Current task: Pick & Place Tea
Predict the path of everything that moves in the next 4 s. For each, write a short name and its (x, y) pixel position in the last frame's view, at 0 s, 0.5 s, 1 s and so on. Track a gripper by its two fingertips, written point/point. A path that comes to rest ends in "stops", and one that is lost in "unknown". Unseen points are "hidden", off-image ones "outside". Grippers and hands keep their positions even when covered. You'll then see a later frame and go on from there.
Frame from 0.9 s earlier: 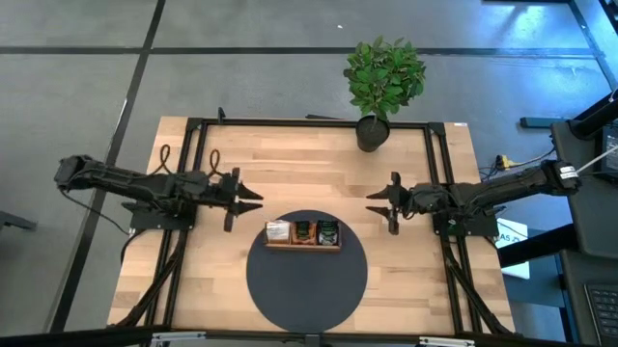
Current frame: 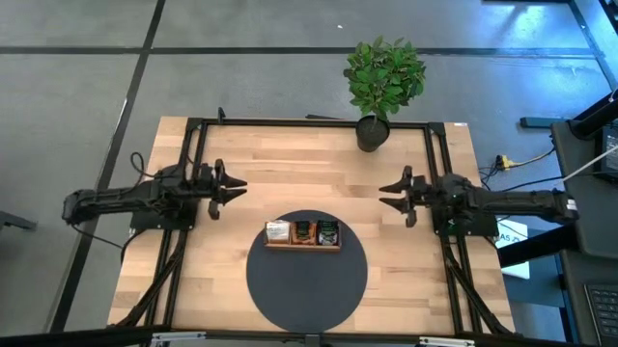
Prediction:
robot's right gripper: (379, 199)/(379, 190) (389, 189)/(389, 180) stops

